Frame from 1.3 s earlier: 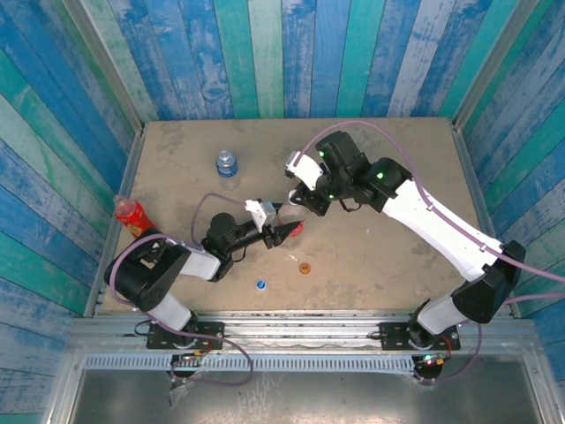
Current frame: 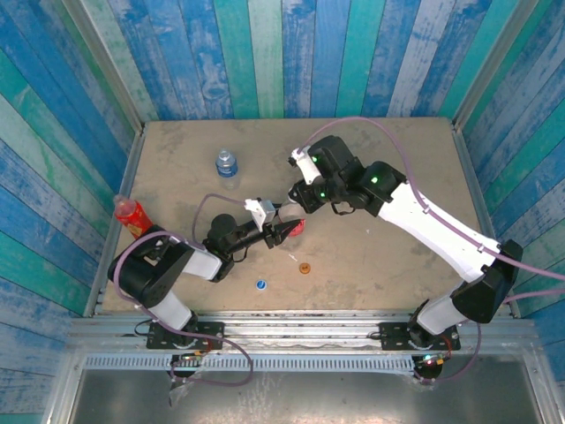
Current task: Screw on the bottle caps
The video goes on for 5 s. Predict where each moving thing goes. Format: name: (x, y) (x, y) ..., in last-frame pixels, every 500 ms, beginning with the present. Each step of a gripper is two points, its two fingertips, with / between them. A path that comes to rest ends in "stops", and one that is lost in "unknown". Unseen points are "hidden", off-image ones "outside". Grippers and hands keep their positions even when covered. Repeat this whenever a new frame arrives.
robot's right gripper: (291, 195)/(298, 190) (288, 191)/(301, 182) (289, 194)/(303, 178) (291, 185)/(309, 174) (293, 196)/(310, 188) (291, 198)/(303, 193) (291, 199)/(299, 193) (290, 206)/(291, 197) (287, 206)/(287, 197) stops

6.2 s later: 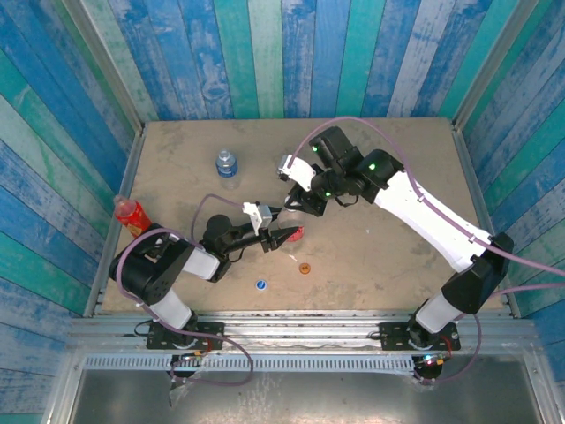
robot's right gripper: (286, 207)/(290, 198) (287, 208)/(291, 198) (286, 213)/(293, 197) (288, 197)/(299, 182) (292, 193)/(298, 187) (291, 197)/(295, 191) (290, 199)/(296, 193) (297, 180)/(308, 169) (294, 196)/(303, 177) (291, 209)/(293, 191) (292, 205)/(294, 192)

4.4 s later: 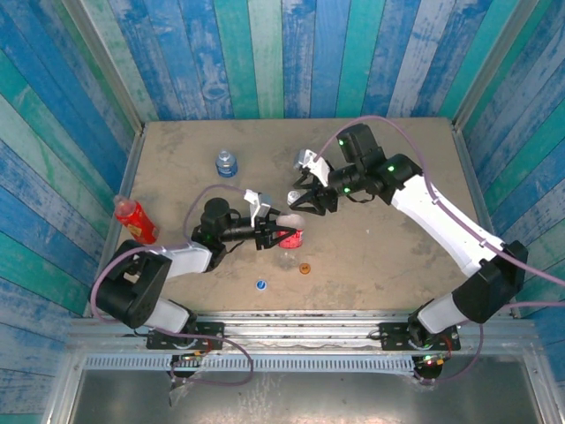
clear bottle with red label: (290, 231) (290, 232) (289, 232) (288, 235) (288, 237) (287, 231) (288, 225) (287, 223) (286, 220) (286, 217) (282, 222)
white bottle cap: (294, 197) (294, 199) (293, 199) (293, 201) (292, 203) (292, 196) (292, 192) (292, 189) (291, 186) (290, 184) (285, 189)
robot's left gripper: (292, 218)/(295, 230) (292, 220)/(295, 232) (292, 220)/(295, 232) (291, 219)/(294, 231) (291, 223)/(293, 235) (289, 216)/(293, 228) (289, 210)/(294, 222) (288, 210)/(294, 221) (285, 205)/(293, 217) (284, 203)/(293, 215) (284, 199)/(297, 218)
robot's right gripper: (292, 207)/(295, 188) (291, 208)/(292, 194) (293, 202)/(294, 192) (292, 202)/(294, 195) (293, 207)/(292, 199) (292, 200)/(293, 194) (290, 196)/(295, 189) (290, 195)/(296, 189) (287, 189)/(294, 185) stops

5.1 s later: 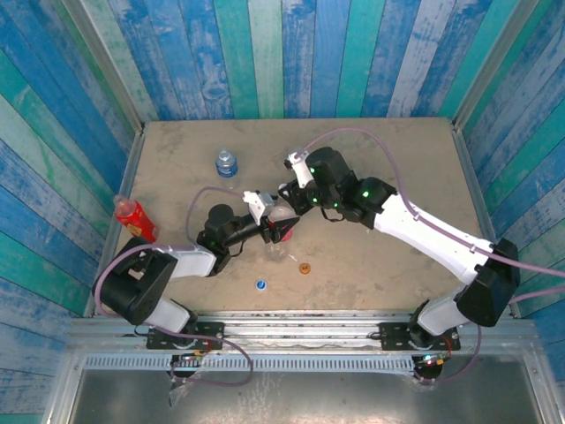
white bottle cap: (284, 190) (283, 192) (281, 195) (279, 197) (280, 199) (282, 200) (283, 200) hidden hidden (287, 201) (286, 199)
robot's left gripper: (285, 198)/(298, 218) (286, 202)/(296, 217) (284, 201)/(294, 216) (283, 202)/(293, 218) (283, 202)/(293, 218) (287, 205)/(297, 221) stops
robot's right gripper: (281, 194)/(288, 189) (279, 197)/(287, 191) (276, 198)/(284, 192) (276, 209)/(286, 201) (284, 223)/(298, 207) (283, 198)/(296, 179) (276, 191)/(294, 177) (277, 199)/(289, 191) (279, 199)/(286, 193) (281, 206)/(284, 197) (280, 201)/(286, 195)

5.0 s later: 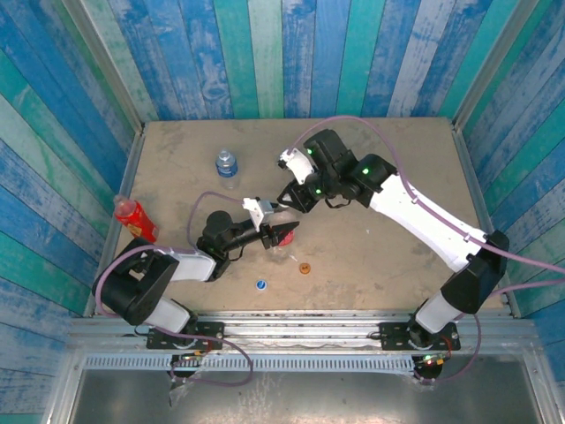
robot's right gripper: (280, 201)/(286, 195) (278, 199)/(285, 195) (277, 196)/(285, 193) (283, 198)/(301, 186) (276, 195)/(294, 185) (278, 196)/(287, 191) (278, 197)/(285, 192) (276, 199)/(283, 193) (276, 198)/(284, 192) (281, 195)/(288, 189) (284, 195)/(292, 188)

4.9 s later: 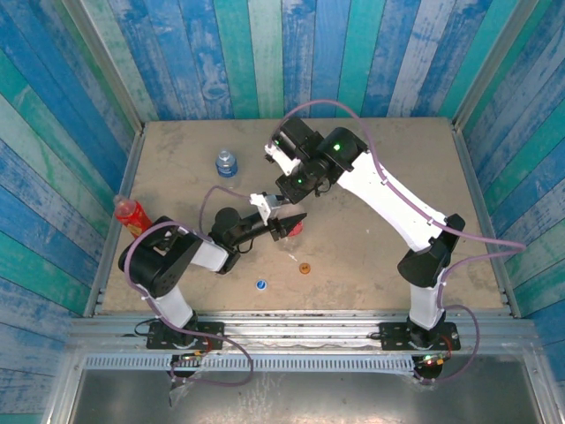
robot's right gripper: (284, 195)/(292, 188) (285, 195)/(293, 188) (285, 200)/(298, 189) (290, 192)/(307, 180) (296, 188)/(307, 180) (297, 189)/(307, 182) (292, 187)/(302, 181) (290, 189)/(296, 185) (294, 193)/(297, 191) (298, 205)/(302, 203) (292, 190)/(297, 188)

